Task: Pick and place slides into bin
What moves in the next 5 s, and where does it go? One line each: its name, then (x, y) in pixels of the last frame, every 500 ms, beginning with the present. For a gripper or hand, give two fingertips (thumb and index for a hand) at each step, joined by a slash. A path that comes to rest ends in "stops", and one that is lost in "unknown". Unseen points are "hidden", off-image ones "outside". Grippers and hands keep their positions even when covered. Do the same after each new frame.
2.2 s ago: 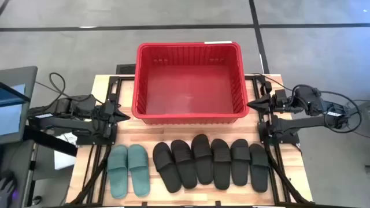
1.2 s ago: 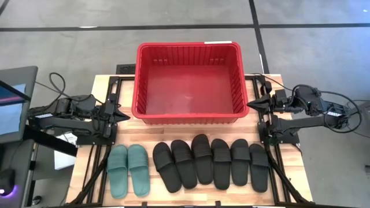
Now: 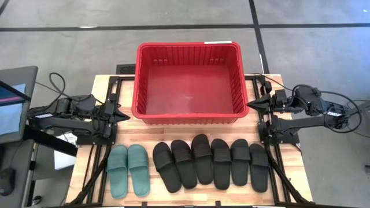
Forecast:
robot's left gripper: (131, 118)/(131, 118) (137, 109)/(137, 109) (134, 93)/(134, 93) (135, 92)/(135, 92) (141, 112)/(141, 112) (154, 143)/(153, 144) (167, 146)/(165, 151) (143, 150)/(143, 156) (122, 163)/(122, 169) (116, 166)/(117, 171) (116, 162)/(117, 166)
robot's right gripper: (246, 104)/(246, 104) (246, 104)/(246, 104) (247, 102)/(247, 102) (248, 97)/(248, 97) (235, 100)/(235, 100) (221, 106)/(219, 102) (219, 117)/(216, 108) (224, 121)/(223, 113) (228, 127)/(226, 120) (231, 124)/(229, 117) (231, 120)/(229, 113)

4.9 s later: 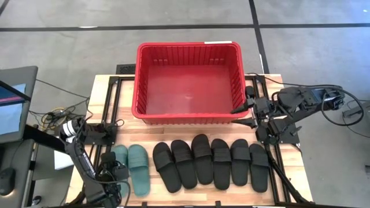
teal slide sandal: (119, 172) (120, 173) (122, 174) (124, 176) (131, 173) (150, 140) (154, 96) (155, 81) (156, 69) stops
robot's left gripper: (116, 161)/(117, 166) (115, 159)/(116, 163) (114, 160)/(114, 160) (118, 163)/(118, 164) (125, 161)/(125, 161) (148, 125)/(148, 125) (150, 78)/(150, 78) (152, 55)/(152, 55) (157, 60)/(157, 60) (158, 65)/(158, 65) (155, 67)/(155, 67)
robot's right gripper: (231, 121)/(229, 114) (231, 120)/(229, 113) (231, 121)/(229, 114) (231, 121)/(229, 114) (231, 121)/(229, 114) (231, 121)/(229, 114) (230, 117)/(229, 110) (228, 100)/(228, 93) (223, 96)/(224, 90) stops

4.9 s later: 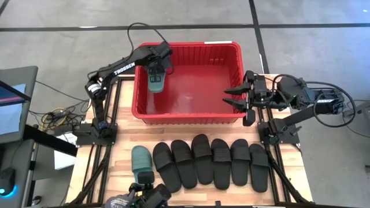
teal slide sandal: (157, 72) (156, 71) (156, 71) (156, 70) (156, 73) (157, 74) (157, 75) (157, 78) (157, 83) stops
gloved human hand: (145, 204)/(140, 195) (145, 201)/(139, 190) (146, 199)/(138, 187) (146, 197)/(138, 185) (147, 198)/(139, 186) (148, 196)/(140, 184) (148, 196)/(140, 184) (148, 196)/(140, 184) (148, 198)/(139, 185) (148, 199)/(138, 187) (149, 206)/(140, 195)
robot's left gripper: (156, 67)/(156, 67) (157, 66)/(157, 66) (156, 65)/(156, 65) (156, 66)/(156, 66) (156, 69)/(156, 69) (157, 69)/(157, 69) (156, 68)/(156, 69) (157, 68)/(157, 71) (156, 69)/(156, 74) (156, 71)/(156, 75) (164, 65)/(164, 69)

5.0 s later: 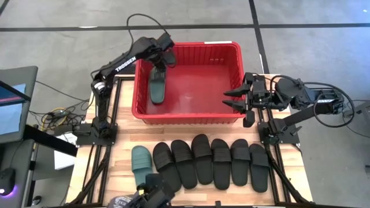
robot's left gripper: (164, 65)/(164, 69) (175, 55)/(177, 60) (181, 67)/(183, 73) (160, 106)/(161, 112) (141, 131)/(140, 138) (122, 144)/(118, 152) (112, 153)/(108, 161) (130, 152)/(130, 159) (142, 157)/(145, 162) (142, 168)/(144, 173) (140, 168)/(142, 174)
robot's right gripper: (222, 101)/(222, 94) (222, 103)/(222, 96) (223, 108)/(222, 101) (222, 112)/(221, 105) (206, 120)/(205, 113) (184, 125)/(183, 118) (175, 128)/(174, 122) (206, 127)/(202, 120) (234, 124)/(230, 116) (246, 131)/(241, 124) (246, 132)/(241, 125)

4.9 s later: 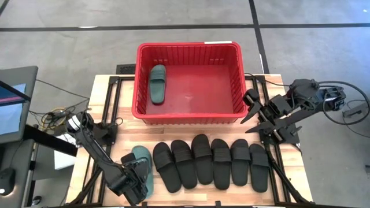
teal slide sandal: (142, 172) (142, 172) (142, 172) (142, 172) (143, 171) (143, 171) (143, 171) (143, 171) (143, 174) (147, 184) (163, 186)
robot's left gripper: (141, 169)/(143, 174) (139, 170)/(141, 175) (139, 167)/(141, 172) (138, 165)/(140, 172) (140, 162)/(142, 170) (139, 158)/(141, 165) (140, 159)/(142, 166) (140, 159)/(142, 163) (139, 162)/(139, 162) (143, 169)/(143, 169) (160, 168)/(160, 168)

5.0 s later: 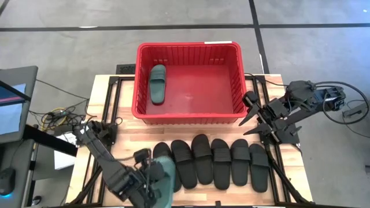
teal slide sandal: (163, 186) (173, 131) (171, 96) (171, 69) (173, 75) (175, 79) (174, 81) stops
gloved human hand: outside outside outside outside (158, 207)/(154, 201) (162, 206)/(157, 197) (164, 203)/(159, 194) (165, 202)/(159, 193) (164, 201)/(158, 192) stops
robot's left gripper: (160, 168)/(160, 168) (170, 114)/(170, 114) (167, 71)/(167, 71) (171, 56)/(171, 56) (174, 65)/(174, 65) (175, 68)/(175, 68) (175, 74)/(175, 74) (176, 72)/(176, 72) (175, 73)/(175, 73) stops
robot's right gripper: (244, 134)/(239, 127) (245, 131)/(240, 123) (240, 113)/(237, 105) (234, 105)/(232, 97) (224, 99)/(223, 93) (218, 94)/(218, 88) stops

